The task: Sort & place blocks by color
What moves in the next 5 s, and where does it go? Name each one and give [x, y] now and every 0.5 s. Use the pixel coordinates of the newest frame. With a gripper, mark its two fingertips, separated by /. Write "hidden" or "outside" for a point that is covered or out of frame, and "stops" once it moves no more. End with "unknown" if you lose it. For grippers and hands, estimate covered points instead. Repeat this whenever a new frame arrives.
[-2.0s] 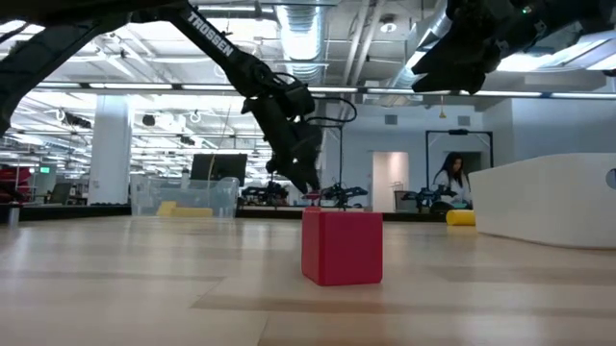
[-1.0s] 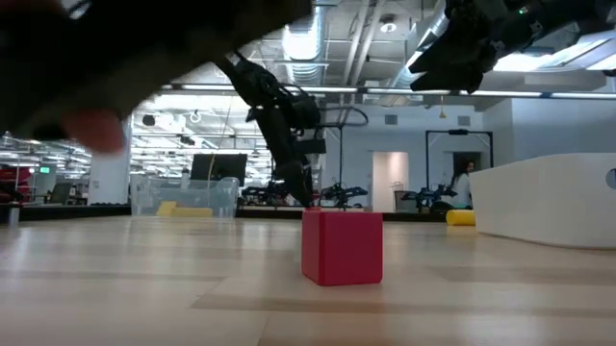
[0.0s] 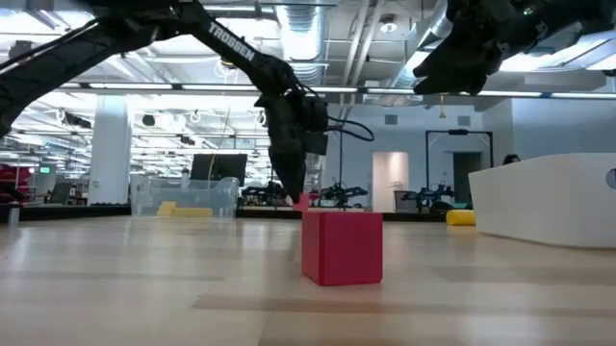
small red block: [301, 202] [345, 159] [348, 136] [346, 94] [342, 65] [343, 45] [347, 27] [349, 28] [348, 33] [356, 29] [408, 10]
robot's left gripper: [297, 201]/[296, 200] [340, 158]/[337, 157] [364, 154]/[362, 153] [342, 92]/[343, 90] [335, 60]/[337, 62] [337, 49]/[340, 50] [342, 32]/[344, 32] [343, 32]/[346, 31] [342, 41]/[344, 41] [336, 46]/[343, 44] [309, 25]/[318, 14]
robot's right gripper: [415, 75]/[416, 92] [429, 89]/[429, 105] [441, 93]/[439, 108] [416, 68]/[419, 87] [378, 14]/[372, 53] [375, 33]/[364, 76] [370, 19]/[349, 64] [344, 4]/[320, 51] [346, 3]/[326, 40] [345, 18]/[332, 41] outside

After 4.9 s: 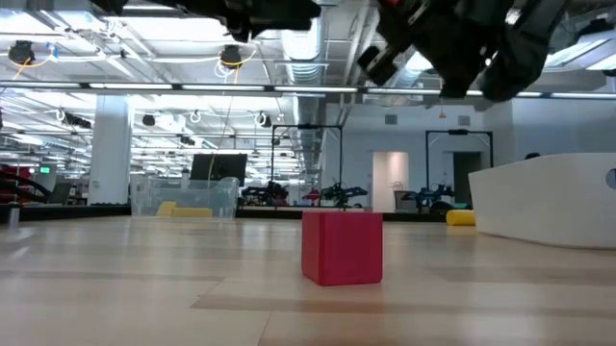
small red block: [390, 1] [478, 47] hidden hidden [598, 99] [585, 126] [569, 161] hidden hidden hidden hidden
robot's left gripper: [311, 25]/[320, 16] [308, 36]/[316, 27] [311, 45]/[320, 35] outside outside outside outside outside [277, 31]/outside [318, 103]/[327, 65] [339, 133]/[357, 102]
robot's right gripper: outside [462, 29]/[450, 54] outside outside outside [553, 131]/[556, 132] [549, 166]/[552, 166] [562, 178]/[564, 177] [541, 133]/[543, 145] [522, 71]/[518, 99] [520, 68]/[516, 95]

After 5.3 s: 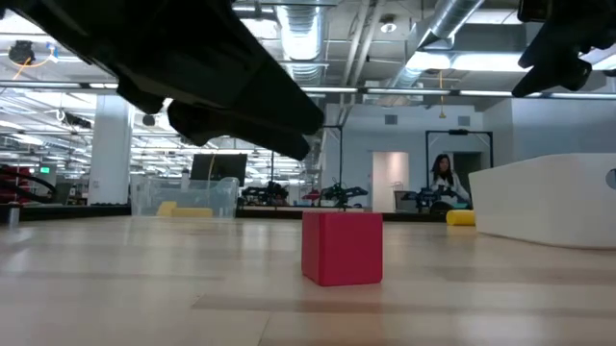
red cube: [342, 248] [342, 248] [342, 248] [327, 248] [323, 247] [351, 190] [393, 94] [405, 70] [407, 67] [447, 39] [570, 1]
robot's left gripper: [310, 151]/[321, 130] [304, 149]/[308, 134] [321, 156]/[328, 138] [342, 232]/[363, 259] [327, 251]/[343, 278] [365, 146]/[374, 148] [410, 46]/[422, 45] [398, 81]/[408, 84] [400, 78]/[411, 80] [390, 38]/[411, 37] outside
robot's right gripper: [519, 67]/[515, 95] [518, 68]/[515, 96] [518, 74]/[514, 100] [524, 66]/[517, 95] [523, 64]/[516, 93] [500, 36]/[496, 73] [448, 23]/[449, 70] [399, 42]/[406, 89] [371, 63]/[378, 105] [408, 32]/[407, 57] outside

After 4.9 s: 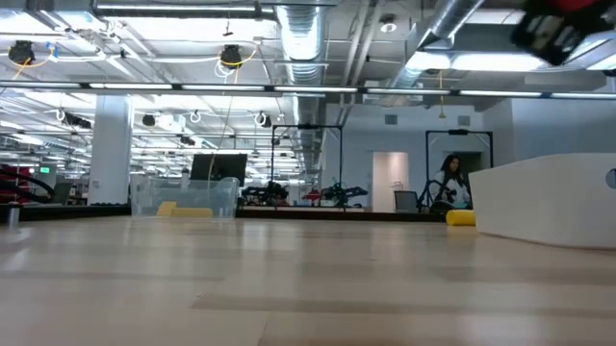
robot's left gripper: outside outside outside [286, 0]/outside [304, 37]/[308, 12] [302, 76]/[308, 57] [297, 77]/[305, 60] [303, 77]/[312, 61] stops
robot's right gripper: outside/[527, 2] outside outside outside outside [499, 5]/[475, 46] [466, 60]/[459, 85] [463, 71]/[464, 89] [466, 82]/[470, 98] [462, 104]/[478, 114] [459, 140]/[477, 146]

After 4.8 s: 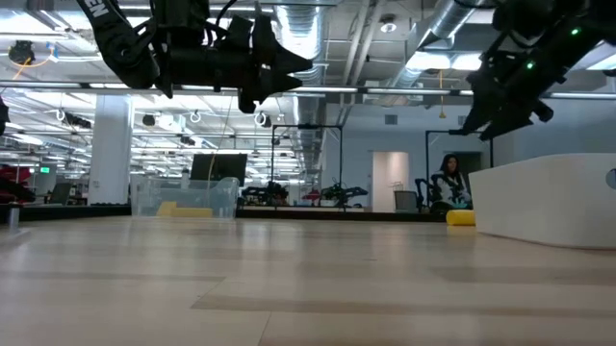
robot's left gripper: [302, 82]/[312, 66] [304, 65]/[314, 48] [317, 65]/[325, 47] [319, 67]/[326, 52] [320, 74]/[327, 59] [321, 61]/[327, 45] [322, 56]/[327, 41] [322, 55]/[327, 39] [322, 51]/[326, 35] stops
robot's right gripper: [462, 130]/[481, 136] [458, 142]/[476, 151] [462, 146]/[479, 153] [462, 146]/[479, 153] [459, 144]/[476, 151] [463, 160]/[483, 165] [468, 171]/[483, 170] [480, 184]/[483, 180] [482, 195]/[483, 188] [477, 194]/[479, 188] [473, 194]/[476, 189]

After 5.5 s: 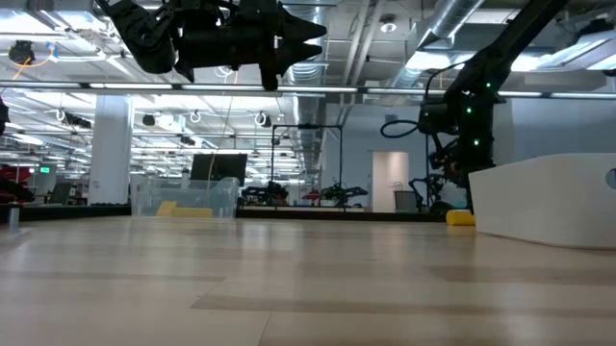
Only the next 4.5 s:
yellow cylinder block: [464, 218] [460, 218] [457, 217] [454, 217] [456, 217] [465, 218] [453, 188] [426, 139] [399, 89] [383, 76]
robot's left gripper: [322, 48]/[326, 31] [322, 47]/[326, 31] [322, 46]/[326, 30] [323, 45]/[326, 29] [328, 37]/[329, 19] [328, 37]/[329, 19] [328, 36]/[329, 18] [325, 35]/[325, 17] [330, 46]/[332, 28] [373, 94]/[380, 66]
robot's right gripper: [473, 211]/[472, 204] [469, 216]/[467, 207] [469, 217]/[465, 209] [461, 209]/[456, 202] [447, 209]/[452, 203] [461, 223]/[466, 217] [476, 222]/[476, 219] [446, 195]/[448, 195] [384, 75]/[386, 83] [378, 70]/[378, 80]

